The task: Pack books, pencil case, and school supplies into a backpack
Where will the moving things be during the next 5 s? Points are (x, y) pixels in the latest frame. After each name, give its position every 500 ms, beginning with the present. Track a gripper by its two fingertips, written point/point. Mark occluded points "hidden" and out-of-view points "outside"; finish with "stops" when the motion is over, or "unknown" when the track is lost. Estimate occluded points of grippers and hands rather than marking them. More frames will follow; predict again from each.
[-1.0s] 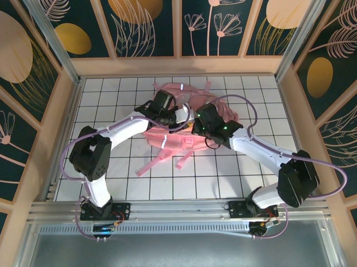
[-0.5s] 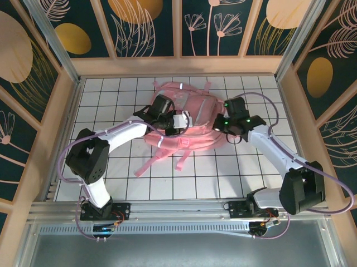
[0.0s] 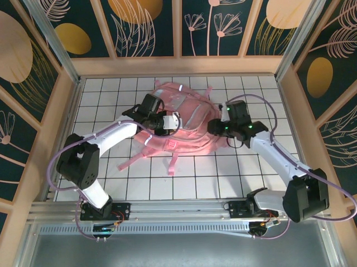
robot's left gripper: (176, 127)/(176, 127) (181, 132)/(181, 138) (185, 133)/(185, 139) (187, 132)/(186, 140) (192, 127)/(192, 127) (197, 126)/(197, 126) (196, 130)/(196, 130) (195, 129)/(195, 129) (192, 129)/(192, 130) (183, 135)/(183, 135) (175, 134)/(175, 134)
robot's right gripper: (207, 127)/(212, 127) (189, 137)/(196, 136) (194, 137)/(201, 137) (202, 133)/(209, 134) (199, 140)/(206, 140) (199, 131)/(206, 131) (201, 131)/(206, 132) (200, 131)/(206, 131) (203, 131)/(203, 131) (205, 126)/(205, 126) (207, 121)/(207, 121)

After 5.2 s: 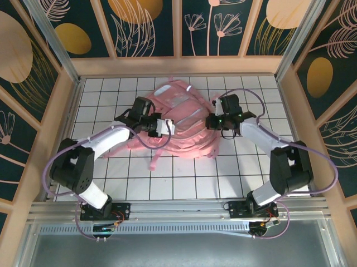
pink backpack: (178, 121) (176, 120) (175, 119) (175, 120) (175, 122) (174, 123) (173, 123) (170, 123) stops
robot's left gripper: (171, 126)/(171, 126) (170, 118)/(170, 139) (180, 116)/(187, 132) (184, 129)/(184, 130) (175, 134)/(174, 135) (172, 135)/(172, 136) (172, 136)/(172, 137) (170, 134)/(170, 137) (135, 99)/(152, 117) (101, 126)/(121, 126) (100, 123)/(119, 121)
robot's right gripper: (206, 123)/(206, 123) (189, 132)/(189, 132) (191, 130)/(191, 130) (199, 127)/(199, 127) (206, 128)/(206, 128) (205, 124)/(205, 124) (203, 118)/(203, 118) (198, 114)/(200, 109) (235, 104)/(257, 98) (237, 130)/(257, 130) (244, 119)/(263, 122)

